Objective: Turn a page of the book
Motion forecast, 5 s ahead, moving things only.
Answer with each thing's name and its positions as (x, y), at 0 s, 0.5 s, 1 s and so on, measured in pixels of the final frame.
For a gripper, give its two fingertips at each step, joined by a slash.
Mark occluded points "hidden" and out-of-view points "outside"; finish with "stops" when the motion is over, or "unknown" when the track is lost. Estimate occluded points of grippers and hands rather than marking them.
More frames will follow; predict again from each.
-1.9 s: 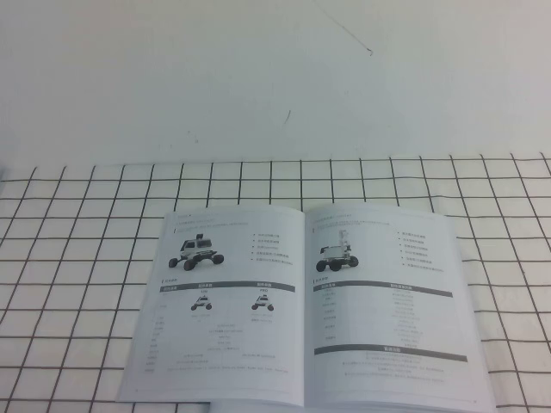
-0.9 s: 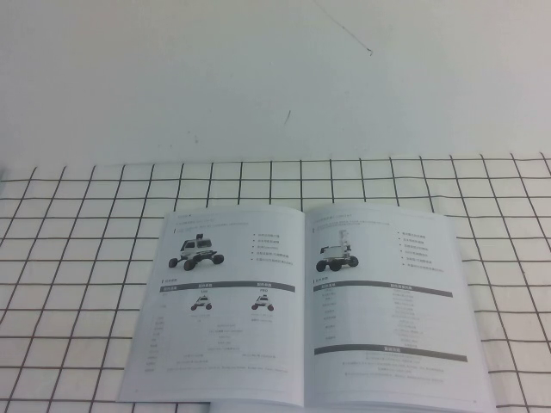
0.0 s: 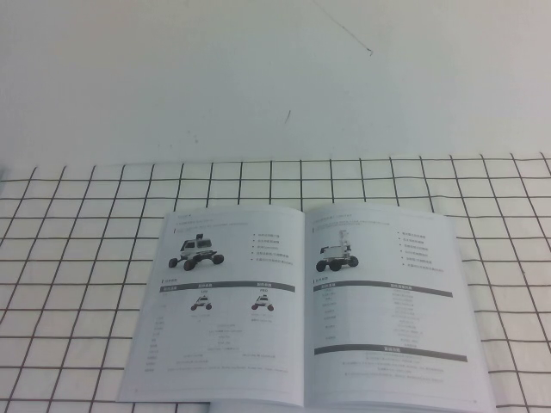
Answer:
robot's left gripper: outside (84, 244)/(84, 244) (184, 248)/(184, 248) (220, 281)/(220, 281) (219, 283)/(219, 283) (221, 284)/(221, 284) (221, 283)/(221, 283) (223, 281)/(223, 281) stops
robot's right gripper: outside outside (539, 274)/(539, 274) (474, 266)/(483, 266) (452, 282)/(483, 284) (440, 299)/(470, 305) (452, 298)/(482, 306) (447, 299)/(475, 308) (448, 292)/(476, 299) (453, 310)/(481, 317) (430, 291)/(455, 299)

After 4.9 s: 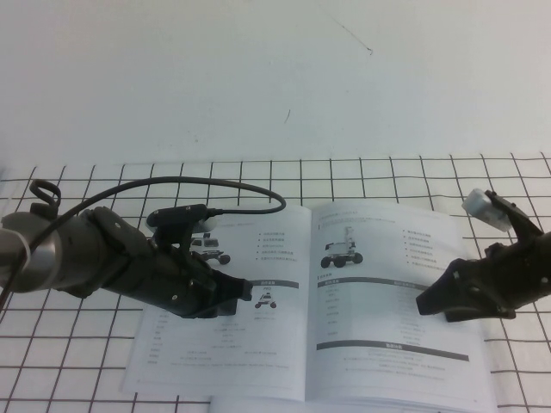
printed book page: (393, 303) (393, 303) (394, 303) (394, 303) (381, 293) (391, 299) (398, 302) (400, 302) (401, 304) (403, 308) (404, 308)
robot's left gripper: (225, 280)/(225, 280) (225, 280)/(225, 280) (226, 279)/(226, 279) (226, 279)/(226, 279) (226, 279)/(226, 279) (226, 279)/(226, 279) (227, 280)/(227, 280) (298, 287)/(298, 287) (305, 294)/(305, 294) (327, 307)/(327, 307) (328, 311)/(328, 311)
robot's right gripper: (430, 290)/(455, 298) (453, 310)/(481, 313) (448, 301)/(477, 307) (450, 297)/(479, 303) (424, 299)/(452, 303) (411, 288)/(437, 293) (426, 296)/(453, 297) (440, 301)/(469, 303) (441, 296)/(470, 300) (444, 288)/(473, 291) (453, 297)/(488, 299)

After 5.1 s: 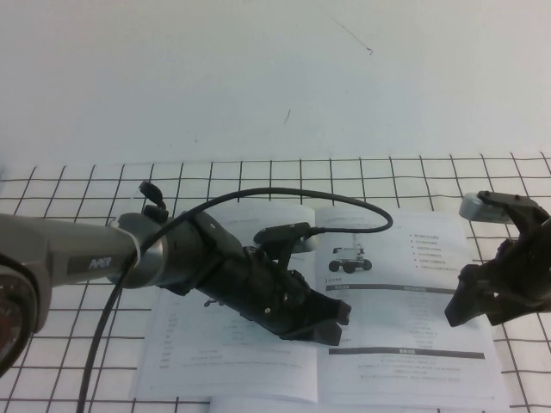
printed book page: (404, 308) (401, 304) (399, 300) (398, 299) (398, 300) (399, 301) (399, 300) (399, 299) (399, 292) (399, 285) (399, 276)
robot's left gripper: (328, 309)/(328, 309) (295, 295)/(295, 295) (289, 305)/(289, 305) (291, 305)/(291, 305) stops
robot's right gripper: (454, 300)/(490, 302) (454, 300)/(490, 302) (445, 293)/(480, 297) (446, 296)/(480, 298) (429, 295)/(460, 300) (422, 291)/(452, 297) (462, 291)/(494, 299) (457, 298)/(488, 305) (437, 291)/(465, 300) (437, 275)/(465, 283) (439, 259)/(466, 267)

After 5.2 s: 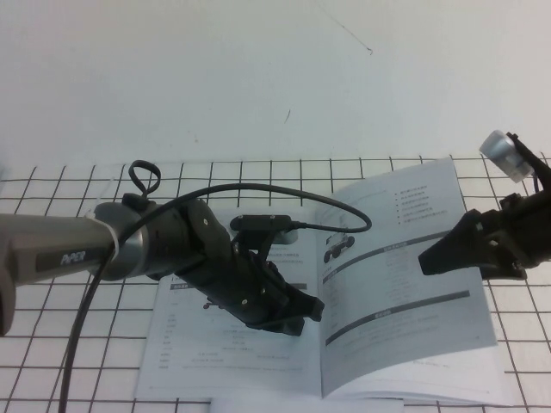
printed book page: (399, 272) (387, 256) (376, 250) (371, 248) (370, 248) (370, 248) (370, 248) (370, 248) (369, 247) (339, 245) (326, 246)
robot's left gripper: (295, 302)/(295, 302) (298, 292)/(299, 292) (298, 255)/(298, 255) (365, 304)/(366, 304) (469, 307)/(469, 307) (460, 308)/(460, 308) (467, 322)/(467, 322) (369, 283)/(369, 283) (202, 256)/(202, 256) (200, 275)/(200, 275) (201, 301)/(201, 301)
robot's right gripper: (430, 247)/(455, 257) (410, 201)/(427, 217) (382, 200)/(399, 213) (380, 189)/(396, 203) (380, 188)/(396, 202) (380, 188)/(396, 202) (380, 189)/(396, 201) (380, 189)/(396, 201) (379, 186)/(396, 199) (344, 184)/(361, 194) (325, 191)/(344, 198)

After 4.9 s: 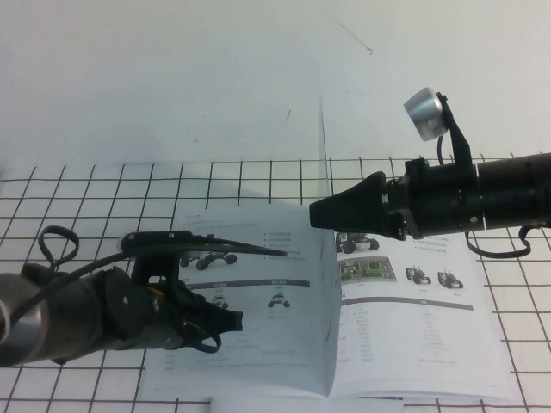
printed book page: (326, 246) (326, 244) (265, 255) (267, 253) (272, 249) (246, 290) (241, 298) stops
robot's left gripper: (201, 288)/(201, 288) (201, 301)/(201, 301) (202, 294)/(202, 294) (203, 295)/(203, 295) (179, 232)/(179, 232) (137, 192)/(137, 192) (81, 163)/(81, 163) (24, 239)/(24, 239) (24, 272)/(24, 272) (16, 265)/(16, 265) (39, 286)/(39, 286)
robot's right gripper: (325, 192)/(344, 199) (324, 183)/(343, 190) (283, 233)/(298, 237) (293, 220)/(304, 222) (307, 236)/(307, 236) (283, 286)/(283, 286) (338, 201)/(338, 201) outside outside outside outside

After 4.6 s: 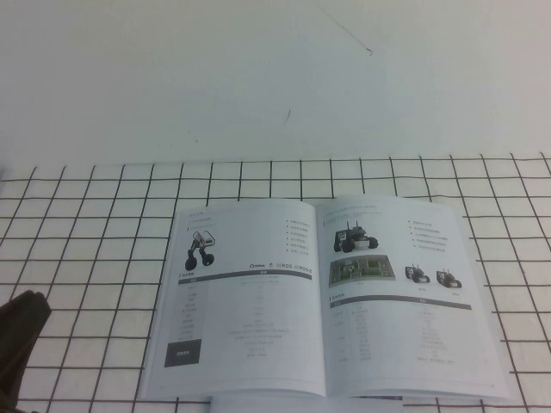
robot's left gripper: (17, 266)/(17, 267) (46, 293)/(46, 293) (14, 309)/(14, 309) outside outside stops

